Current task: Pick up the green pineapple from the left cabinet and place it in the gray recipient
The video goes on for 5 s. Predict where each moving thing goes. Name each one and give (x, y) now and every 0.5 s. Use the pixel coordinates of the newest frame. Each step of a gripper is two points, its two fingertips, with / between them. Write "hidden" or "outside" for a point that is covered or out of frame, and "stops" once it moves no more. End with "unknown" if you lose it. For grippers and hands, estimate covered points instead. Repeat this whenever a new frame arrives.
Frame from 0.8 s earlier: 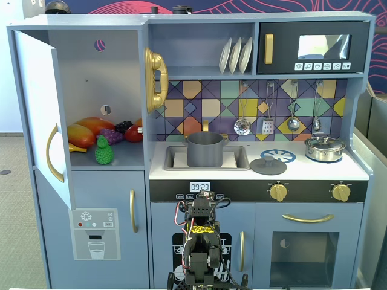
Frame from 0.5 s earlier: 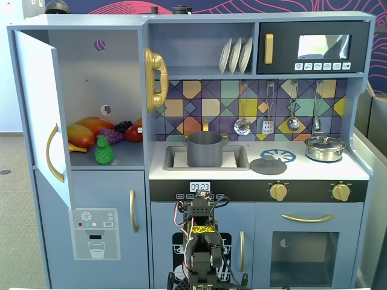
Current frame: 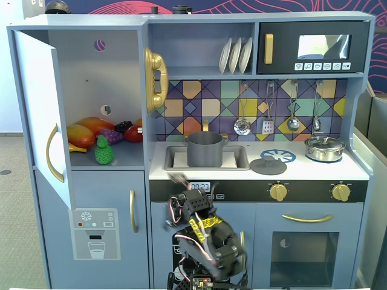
green toy pineapple: (104, 151) (104, 151) (104, 151) (104, 151) (104, 151) (105, 151) (108, 152) (133, 142) hidden hidden hidden
black robot gripper: (166, 223)/(170, 222) (100, 173)/(103, 173) (96, 170)/(100, 169) (93, 163)/(99, 161) (88, 161)/(100, 156) (86, 159)/(101, 152) (93, 160)/(106, 154) (124, 151)/(136, 146) (172, 136)/(185, 134) (199, 128)/(213, 128) (199, 127)/(216, 126)

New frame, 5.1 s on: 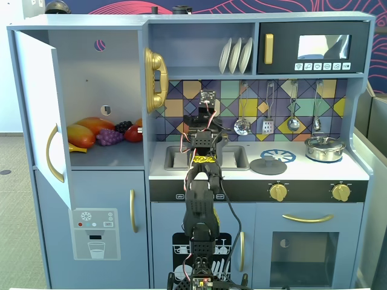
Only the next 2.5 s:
black robot gripper: (199, 127)/(217, 126) (201, 163)/(211, 162) (202, 199)/(206, 199) (200, 222)/(204, 222) stops

